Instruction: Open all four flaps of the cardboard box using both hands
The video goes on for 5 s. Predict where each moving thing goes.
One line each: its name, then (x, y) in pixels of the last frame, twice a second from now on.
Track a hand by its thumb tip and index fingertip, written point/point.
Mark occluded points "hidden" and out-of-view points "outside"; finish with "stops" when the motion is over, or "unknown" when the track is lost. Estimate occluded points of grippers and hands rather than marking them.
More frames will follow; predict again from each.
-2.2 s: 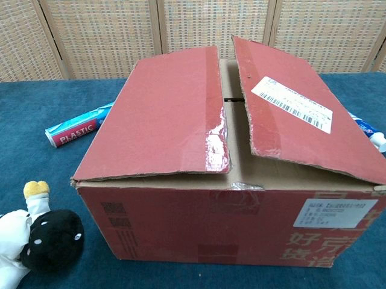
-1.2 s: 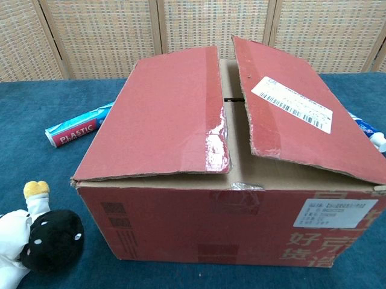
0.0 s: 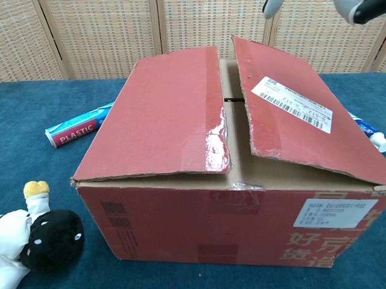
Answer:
right robot hand: (338, 0)/(267, 17) (299, 9)/(243, 44) (273, 23)/(226, 61) (270, 34)/(231, 74) (274, 31)/(240, 75) (296, 10)/(267, 57) (332, 0)/(304, 34) outside outside outside outside

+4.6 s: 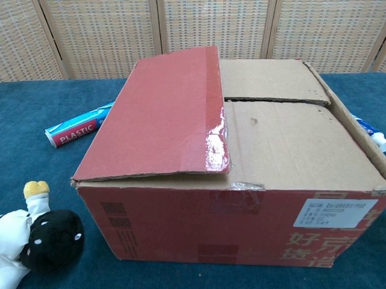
left robot hand: outside (0, 75)/(63, 24) (86, 37)/(141, 39) (166, 49)/(199, 62) (233, 78)/(243, 87) (242, 89)/(240, 98) (233, 76)/(222, 90) (214, 42)/(204, 62) (180, 2)/(171, 28) (116, 0)/(123, 9) (51, 0)/(71, 7)

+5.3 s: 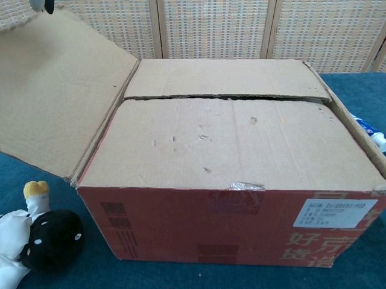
left robot hand: (12, 0)/(37, 10) (12, 7)/(41, 30) (73, 48)/(104, 5) (110, 84)/(144, 14) (141, 100)/(169, 35) (151, 99)/(177, 34) (152, 74)/(172, 15) (153, 32)/(168, 0) (162, 3)/(178, 0) (171, 6)/(187, 0) (163, 9)/(181, 0)

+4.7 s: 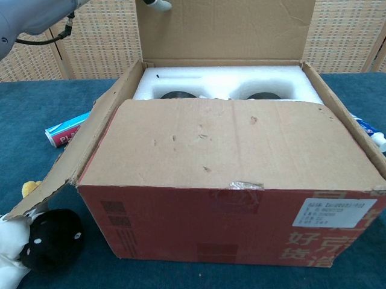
left robot hand: (169, 7)/(187, 0) (159, 11)/(178, 0) (152, 15)/(171, 0) (159, 18)/(168, 4) (171, 22)/(164, 31) (171, 40)/(163, 57) (174, 68)/(165, 80) (174, 84)/(166, 91) (171, 85)/(165, 93) (161, 35)/(162, 69) (138, 1)/(150, 25)

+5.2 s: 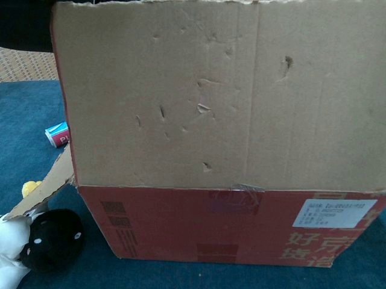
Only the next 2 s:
left robot hand: (127, 0)/(142, 9) (84, 0)/(107, 17) (75, 53)/(92, 39) (67, 38)/(90, 44) (28, 19)/(74, 56)

